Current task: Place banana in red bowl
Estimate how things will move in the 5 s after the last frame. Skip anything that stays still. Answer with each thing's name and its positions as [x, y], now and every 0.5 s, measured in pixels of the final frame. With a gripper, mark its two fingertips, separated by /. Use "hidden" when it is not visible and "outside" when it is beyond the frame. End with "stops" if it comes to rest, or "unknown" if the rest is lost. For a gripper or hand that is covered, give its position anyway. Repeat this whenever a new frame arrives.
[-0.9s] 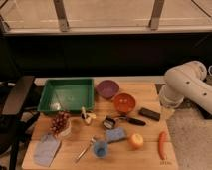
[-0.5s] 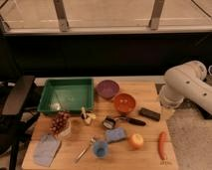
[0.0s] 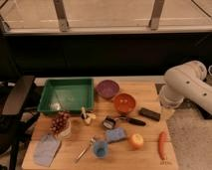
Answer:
pale yellow banana: [88, 117] [88, 117] [88, 117] [88, 117] [88, 117] [88, 117] [88, 117] [88, 117] [88, 117] [89, 116] [95, 113]
robot's right gripper: [163, 120]/[158, 100] [163, 120]/[158, 100] [163, 120]/[158, 100] [162, 118]/[155, 98] [144, 118]/[132, 99] [119, 121]/[105, 103] [94, 124]/[78, 108] [83, 129]/[67, 114] [87, 121]/[73, 107] [90, 120]/[79, 109] [89, 112]/[88, 110]

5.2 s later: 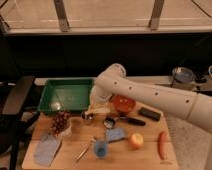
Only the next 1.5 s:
pale yellow banana: [98, 111] [115, 95] [127, 89] [130, 92]
robot's right gripper: [92, 107]/[91, 106] [114, 87]/[113, 86] [124, 83]/[122, 79] [133, 96]/[128, 82]

